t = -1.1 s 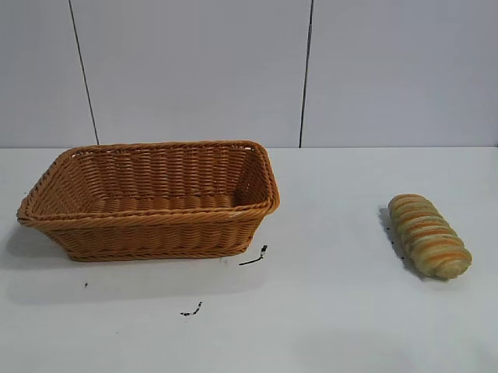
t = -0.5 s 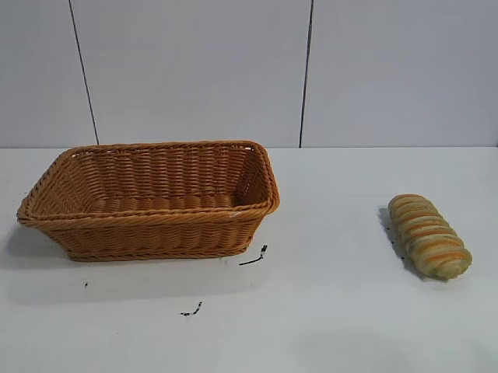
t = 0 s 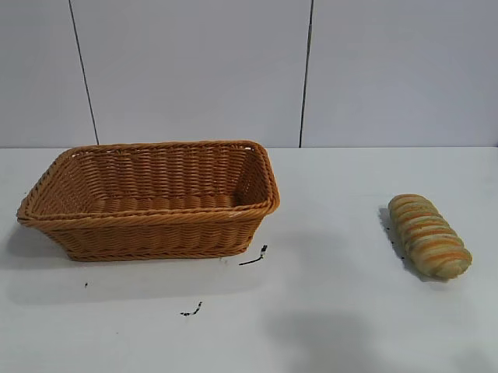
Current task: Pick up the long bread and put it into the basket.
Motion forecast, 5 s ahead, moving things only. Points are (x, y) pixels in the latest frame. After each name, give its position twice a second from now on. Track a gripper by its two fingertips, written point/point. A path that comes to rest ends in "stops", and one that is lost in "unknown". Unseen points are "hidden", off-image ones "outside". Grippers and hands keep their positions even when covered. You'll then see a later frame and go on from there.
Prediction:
long striped bread: (429, 235) (429, 235) (429, 235) (429, 235) (434, 236) (400, 193) (353, 136) (306, 78) (252, 113) (198, 151) (144, 190)
black robot gripper: outside outside (423, 197)/(496, 186) (404, 234)/(478, 231) (410, 244)/(465, 234) (382, 201)/(424, 189) (341, 145)/(374, 132) (300, 89)/(323, 74) (249, 119)/(269, 106) (199, 153)/(215, 143) (148, 186)/(160, 179)

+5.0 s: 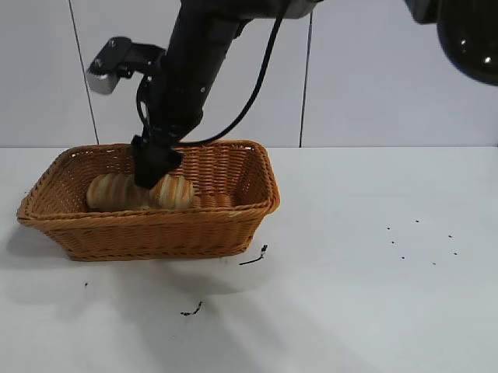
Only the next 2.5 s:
black robot gripper: (144, 189)/(156, 182) (206, 111)/(255, 108) (341, 86)/(407, 87) (411, 48)/(484, 54) outside outside

